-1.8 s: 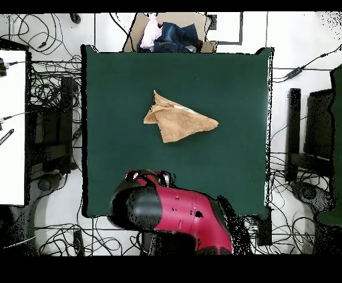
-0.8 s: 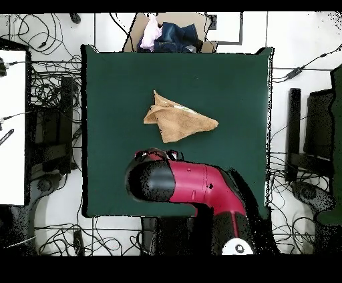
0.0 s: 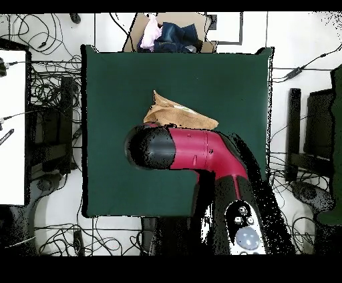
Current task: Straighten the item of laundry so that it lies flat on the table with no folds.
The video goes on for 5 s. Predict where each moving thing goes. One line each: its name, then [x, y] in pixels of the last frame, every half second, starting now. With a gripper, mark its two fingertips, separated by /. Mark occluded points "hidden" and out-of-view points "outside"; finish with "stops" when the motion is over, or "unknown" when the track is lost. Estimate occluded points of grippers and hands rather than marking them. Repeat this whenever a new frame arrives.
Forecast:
gripper: [151, 135]/[163, 134] [154, 123]/[167, 122] [162, 110]/[174, 110] [169, 99]/[181, 99] [179, 94]/[191, 94] [183, 93]/[195, 93] [178, 88]/[190, 86] [176, 88]/[187, 85] [175, 91]/[185, 88] stops

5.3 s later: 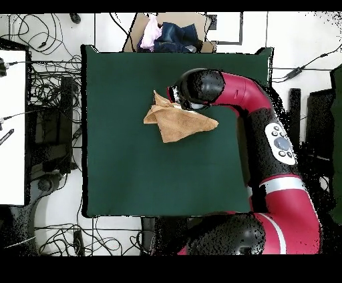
gripper: [172, 95]/[182, 92] [171, 93]/[181, 90] [170, 93]/[180, 90] [168, 95]/[178, 91] [170, 102]/[179, 98] [168, 111]/[177, 107] [165, 118]/[174, 114] [165, 118]/[174, 114] [172, 116]/[172, 115] [172, 115]/[172, 115] [169, 118]/[169, 118]

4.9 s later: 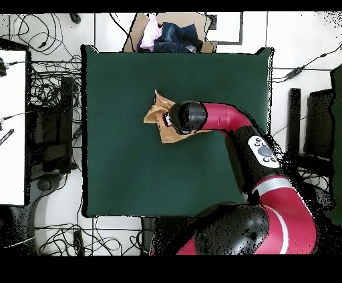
tan towel: [176, 120] [174, 122] [174, 125] [172, 129] [171, 132] [170, 135] [169, 136] [167, 137] [166, 139] [155, 145] [146, 149]
gripper: [170, 117]/[170, 117] [164, 123]/[164, 123] [162, 128]/[162, 128] [160, 133]/[160, 133] [160, 136]/[160, 136] [157, 140]/[157, 140] [154, 143]/[154, 143] [153, 144]/[153, 144] [147, 147]/[147, 147] [133, 155]/[133, 155] [126, 160]/[131, 159]

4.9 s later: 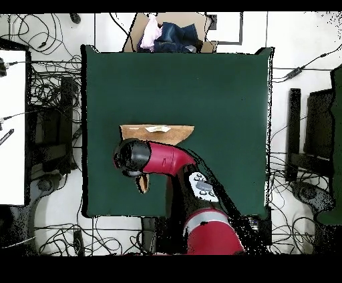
tan towel: [148, 149] [141, 150] stops
gripper: [129, 160]/[130, 160] [125, 157]/[135, 155] [124, 157]/[135, 155] [121, 154]/[131, 152] [120, 148]/[130, 148] [117, 134]/[126, 139] [116, 124]/[125, 130] [118, 118]/[127, 124] [126, 115]/[135, 122] stops

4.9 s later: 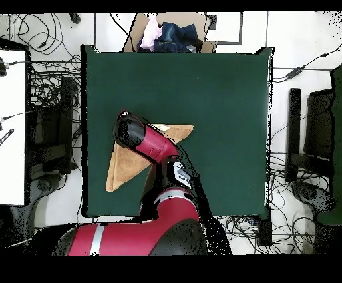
gripper: [127, 118]/[136, 124] [122, 118]/[130, 123] [117, 120]/[126, 126] [117, 124]/[125, 129] [116, 124]/[125, 129] [116, 124]/[124, 129] [117, 128]/[117, 128] [117, 128]/[117, 128] [114, 130]/[117, 132] [109, 125]/[118, 130] [113, 123]/[122, 128]

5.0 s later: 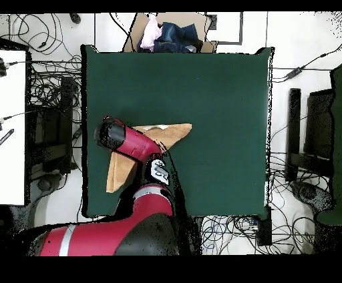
gripper: [113, 123]/[122, 128] [119, 125]/[128, 131] [119, 125]/[128, 130] [119, 125]/[128, 130] [119, 125]/[128, 130] [119, 125]/[127, 130] [119, 125]/[127, 130] [122, 126]/[128, 129] [126, 128]/[126, 128] [126, 128]/[126, 128] [116, 124]/[125, 128]

